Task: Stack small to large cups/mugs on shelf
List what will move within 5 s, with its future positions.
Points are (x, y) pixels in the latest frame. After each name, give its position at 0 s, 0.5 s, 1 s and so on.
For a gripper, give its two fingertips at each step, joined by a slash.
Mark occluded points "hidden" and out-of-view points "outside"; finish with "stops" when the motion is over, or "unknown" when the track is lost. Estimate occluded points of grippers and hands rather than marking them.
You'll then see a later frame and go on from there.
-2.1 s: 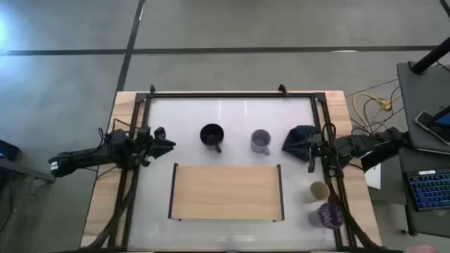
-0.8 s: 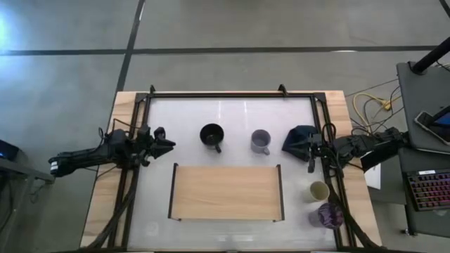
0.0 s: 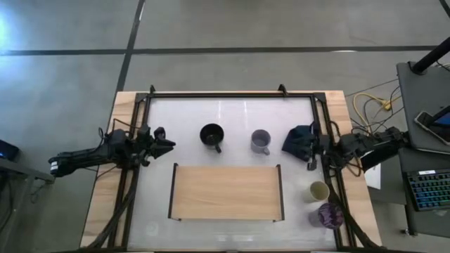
robot's right gripper: (290, 143)/(290, 140) (311, 121)/(310, 119) (314, 107)/(313, 106) (304, 109)/(304, 107) (314, 136)/(315, 133) (325, 169)/(327, 167) (345, 194)/(350, 192) (335, 212)/(343, 209) (334, 210)/(343, 207) (336, 211)/(344, 207) (335, 214)/(340, 212)

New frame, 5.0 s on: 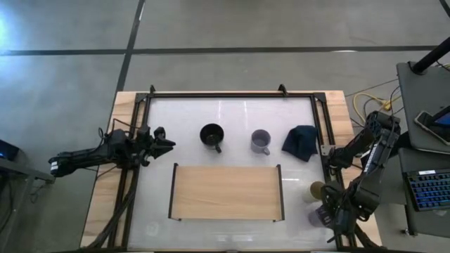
purple translucent cup: (327, 216) (328, 220) (320, 223) (303, 212) (294, 208) (292, 209) (291, 214) (292, 229) (291, 230) (289, 223) (279, 204)
robot's right gripper: (335, 214)/(340, 212) (340, 215)/(340, 215) (331, 214)/(331, 214) (314, 203)/(314, 203) (293, 182)/(293, 182) (289, 182)/(289, 182) (301, 199)/(301, 199) (296, 219)/(296, 219) (298, 220)/(298, 220) (301, 218)/(301, 218) (292, 183)/(292, 183)

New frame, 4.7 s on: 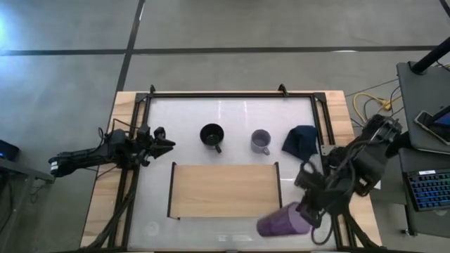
purple translucent cup: (285, 221) (275, 193) (263, 179) (265, 180) (267, 181) (268, 182) (267, 180) (267, 179) (267, 177) (268, 176) (272, 176)
robot's left gripper: (176, 145)/(174, 148) (176, 145)/(174, 148) (176, 145)/(174, 148) (176, 145)/(174, 148) (176, 145)/(174, 148) (176, 145)/(174, 148) (173, 137)/(172, 140) (164, 117)/(162, 119) (207, 140)/(206, 144) (232, 160)/(230, 165) (250, 174)/(250, 175)
robot's right gripper: (296, 208)/(296, 208) (287, 180)/(287, 180) (274, 167)/(274, 167) (276, 170)/(276, 170) (278, 168)/(278, 168) (278, 168)/(278, 168) (278, 168)/(278, 167) (278, 167)/(278, 167) (278, 165)/(278, 165) (280, 165)/(280, 165) (283, 164)/(283, 163)

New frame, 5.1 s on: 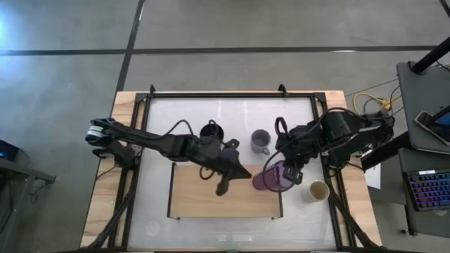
robot's left gripper: (252, 176)/(252, 176) (255, 182)/(255, 182) (260, 186)/(260, 186) (261, 185)/(261, 185) (261, 185)/(261, 185) (260, 186)/(260, 186) (257, 189)/(257, 189) (257, 188)/(257, 188) (257, 188)/(257, 188) (255, 188)/(255, 188) (242, 179)/(242, 179)
robot's right gripper: (283, 164)/(284, 164) (284, 166)/(284, 166) (285, 167)/(285, 167) (284, 168)/(284, 168) (282, 169)/(282, 168) (278, 173)/(280, 167) (277, 175)/(280, 169) (278, 179)/(279, 173) (279, 180)/(281, 174) (286, 165)/(288, 159) (293, 158)/(295, 152)

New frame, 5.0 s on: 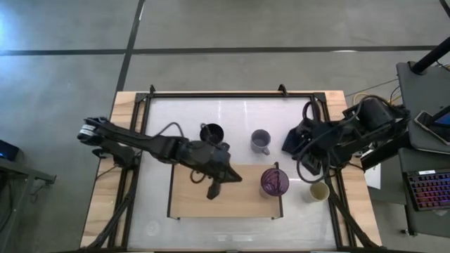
beige cup: (316, 193) (316, 193) (316, 193) (316, 193) (316, 193) (316, 193) (316, 195) (316, 211) (307, 230) (274, 224) (244, 193)
robot's left gripper: (242, 179)/(242, 179) (227, 176)/(227, 176) (224, 172)/(224, 172) (225, 170)/(225, 170) stops
robot's right gripper: (293, 158)/(295, 152) (310, 173)/(312, 169) (329, 184)/(333, 180) (326, 184)/(331, 179) (321, 186)/(326, 181) (320, 187)/(323, 184) (323, 189)/(323, 189) (325, 202)/(325, 202) (315, 217)/(315, 217) (286, 210)/(286, 210) (250, 181)/(250, 181)

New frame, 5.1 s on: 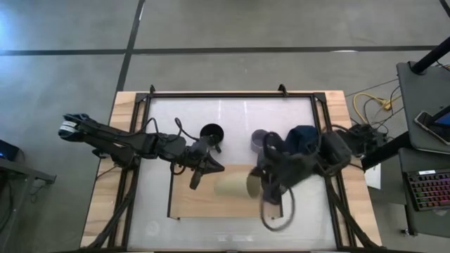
beige cup: (238, 186) (236, 169) (239, 175) (240, 179) (239, 177) (240, 179) (239, 179) (240, 182) (242, 184) stops
robot's left gripper: (224, 168)/(224, 168) (215, 150)/(215, 150) (225, 160)/(225, 160) (223, 168)/(223, 168) (227, 180)/(227, 180) (230, 181)/(230, 181) (230, 181)/(230, 181) (232, 181)/(232, 181) (234, 184)/(234, 184) stops
robot's right gripper: (251, 171)/(251, 171) (243, 157)/(243, 157) (247, 162)/(247, 162) (243, 166)/(243, 166) (244, 165)/(244, 165) (244, 168)/(244, 168) (244, 172)/(245, 168) (246, 175)/(246, 171) (249, 171)/(249, 167) (251, 164)/(252, 160) (252, 164)/(252, 160)

